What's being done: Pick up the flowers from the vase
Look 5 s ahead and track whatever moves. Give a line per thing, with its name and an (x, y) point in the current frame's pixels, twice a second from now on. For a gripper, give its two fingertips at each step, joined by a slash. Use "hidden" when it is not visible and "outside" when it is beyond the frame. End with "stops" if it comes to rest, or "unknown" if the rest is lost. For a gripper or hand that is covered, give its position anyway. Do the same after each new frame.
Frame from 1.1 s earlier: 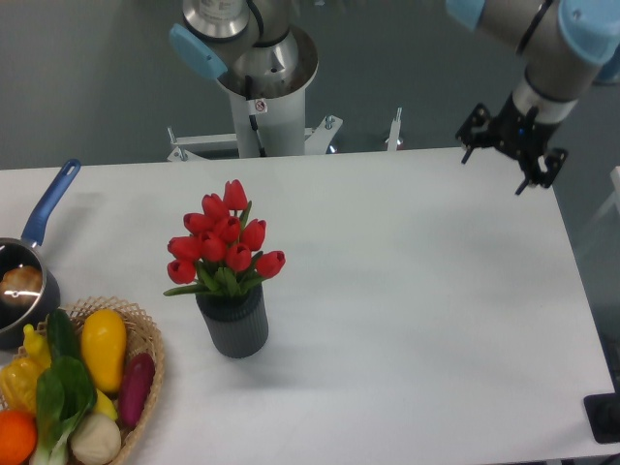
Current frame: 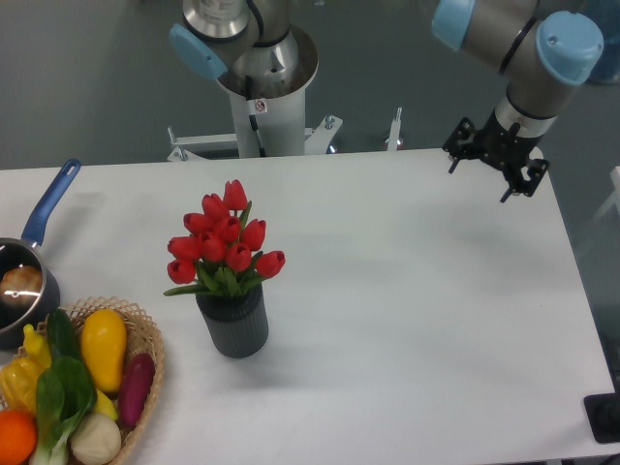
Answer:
red tulip bouquet: (225, 250) (225, 250) (225, 250) (225, 250) (224, 250) (223, 249) (222, 244) (220, 230) (220, 206) (226, 179) (241, 154)
gripper: (502, 195)/(455, 169) (440, 218)/(396, 188) (359, 244)/(316, 208) (309, 261)/(273, 217) (266, 277)/(234, 228) (242, 273)/(239, 269) (249, 268)/(249, 268) (244, 250)/(244, 250) (239, 230)/(239, 230) (242, 202)/(242, 202) (254, 182)/(254, 182)

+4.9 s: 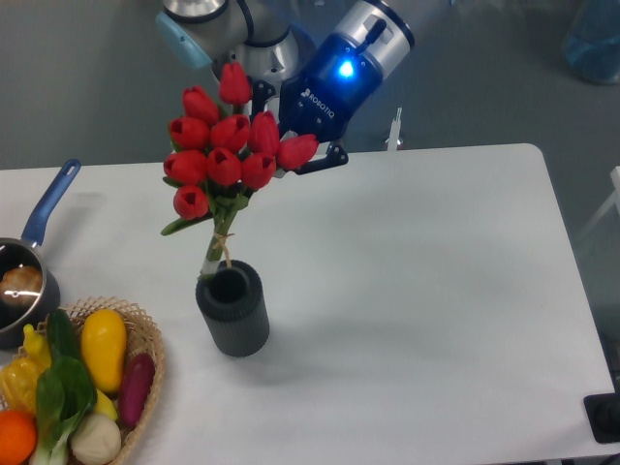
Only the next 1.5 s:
red tulip bouquet: (231, 158) (276, 139) (388, 119) (432, 167)
gripper: (250, 185)/(250, 185) (293, 164)/(293, 164) (410, 131)/(410, 131) (453, 160)/(453, 160)

